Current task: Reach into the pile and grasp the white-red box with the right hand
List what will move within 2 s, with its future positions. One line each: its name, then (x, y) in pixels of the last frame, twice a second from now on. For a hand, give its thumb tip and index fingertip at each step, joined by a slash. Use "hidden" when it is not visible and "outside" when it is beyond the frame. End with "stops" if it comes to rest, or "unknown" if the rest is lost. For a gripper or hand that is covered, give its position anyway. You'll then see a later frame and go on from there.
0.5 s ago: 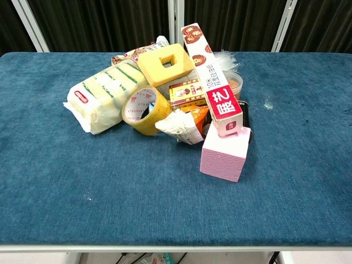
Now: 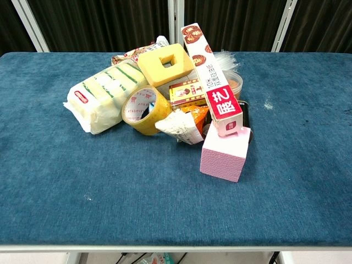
long white-red box: (212, 78) (212, 78) (212, 78) (201, 64) (179, 28)
right robot hand: outside (264, 94)/(216, 33) (241, 107)/(180, 57) (219, 81)/(182, 60) (205, 46)/(150, 21)

